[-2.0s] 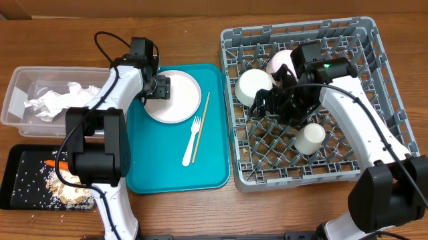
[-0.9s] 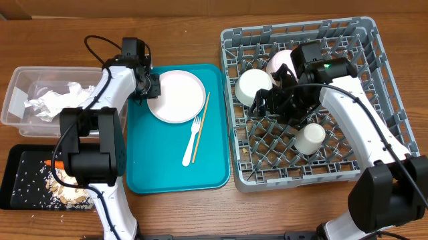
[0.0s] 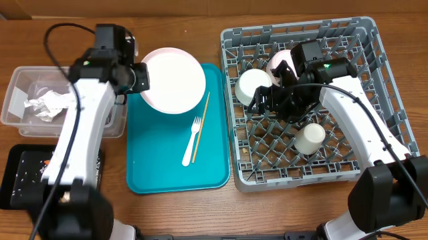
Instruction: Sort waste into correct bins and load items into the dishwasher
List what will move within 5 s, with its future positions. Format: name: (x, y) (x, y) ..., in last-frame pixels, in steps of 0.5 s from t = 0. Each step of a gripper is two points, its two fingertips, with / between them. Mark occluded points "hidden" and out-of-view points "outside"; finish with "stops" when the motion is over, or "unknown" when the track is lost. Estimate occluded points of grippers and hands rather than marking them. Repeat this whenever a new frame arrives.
pale pink plate: (173, 81) (192, 105) (211, 117) (220, 111) (229, 105) (275, 90) (331, 72) (342, 73) (333, 79) (327, 84) (322, 88)
robot's left gripper: (140, 82)/(140, 82) (158, 103)/(158, 103) (178, 110)/(178, 110) (178, 111)/(179, 111) (163, 105)/(196, 106) (157, 106)/(191, 108) stops
robot's right gripper: (249, 112)/(276, 116) (236, 115)/(260, 120) (236, 120)/(249, 121) (242, 120)/(243, 120) (251, 113)/(251, 113) (334, 74)/(334, 74) (386, 88)/(386, 88) (374, 83)/(374, 83) (357, 84)/(357, 84) (354, 89)/(354, 89) (324, 89)/(358, 93)

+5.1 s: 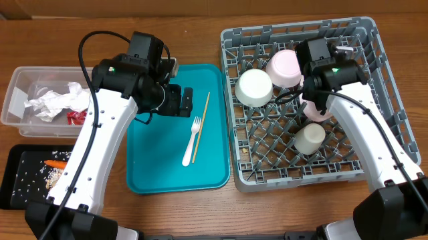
robot's left gripper: (157, 106)/(191, 107) (157, 104)/(191, 105) (117, 101)/(151, 93) (63, 120)/(91, 98) stops
robot's right gripper: (320, 90)/(355, 95) (277, 97)/(312, 101) (212, 119)/(242, 114) (173, 130)/(196, 125) (169, 140)/(190, 135) (174, 138)/(188, 137) (180, 139)/(191, 139) (185, 138)/(194, 139) (187, 138)/(196, 139) (188, 137)/(193, 138) (190, 136)/(193, 137)

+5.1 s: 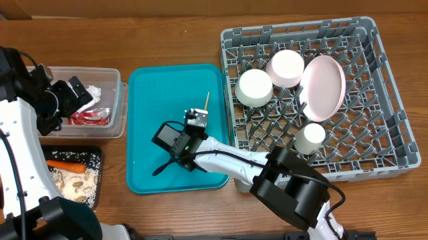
white plastic fork: hidden hidden hidden hidden (287, 115) (285, 121) (283, 126) (284, 131) (284, 133) stops
robot's right gripper: (190, 136)/(193, 137) (185, 136)/(186, 136) (190, 129)/(190, 129) (266, 110)/(266, 110) (287, 107)/(287, 107) (283, 115)/(283, 114) (282, 115)/(282, 115) (279, 115)/(284, 114) (251, 94)/(253, 94) (201, 118)/(202, 118) (200, 127)/(203, 128)

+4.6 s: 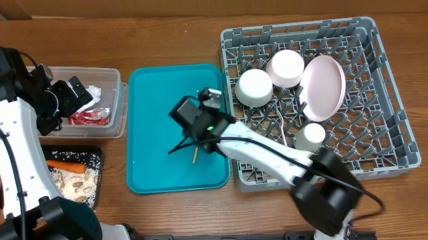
wooden chopstick: (201, 127) (201, 127) (201, 127) (201, 127) (201, 127) (201, 127) (215, 125) (252, 120) (272, 121) (281, 127) (282, 130)
robot's right gripper: (199, 122)/(201, 122) (199, 126)/(202, 127) (198, 125)/(202, 126) (198, 125)/(205, 127) (198, 126)/(204, 127) (201, 125)/(202, 125) (196, 116)/(196, 116) (242, 115)/(242, 115) (286, 106)/(286, 106) (288, 112)/(288, 112) (282, 116)/(282, 116)

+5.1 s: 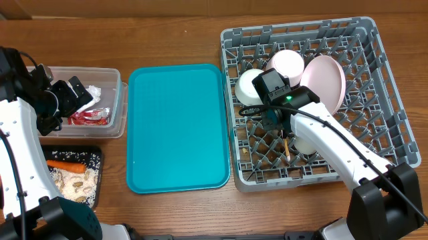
wooden chopstick: (282, 130) (276, 131) (273, 137) stops
robot's right gripper: (281, 116)/(282, 116) (280, 117)/(283, 116) (272, 111)/(293, 108) (263, 108)/(297, 103) (264, 107)/(298, 102) (292, 96)/(335, 95) (313, 126)/(349, 127) (310, 134)/(342, 132) (306, 137)/(336, 136) (301, 140)/(337, 134) (303, 139)/(339, 134)

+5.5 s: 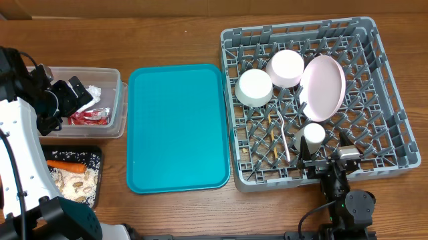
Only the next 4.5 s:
robot's left gripper: (63, 119)/(92, 97) (63, 119)/(92, 97) (78, 111)/(110, 92) (110, 101)/(147, 92) (119, 125)/(153, 117) (133, 152)/(162, 144) (133, 147)/(161, 142) (122, 156)/(151, 148) (115, 157)/(146, 149) (120, 147)/(153, 145)

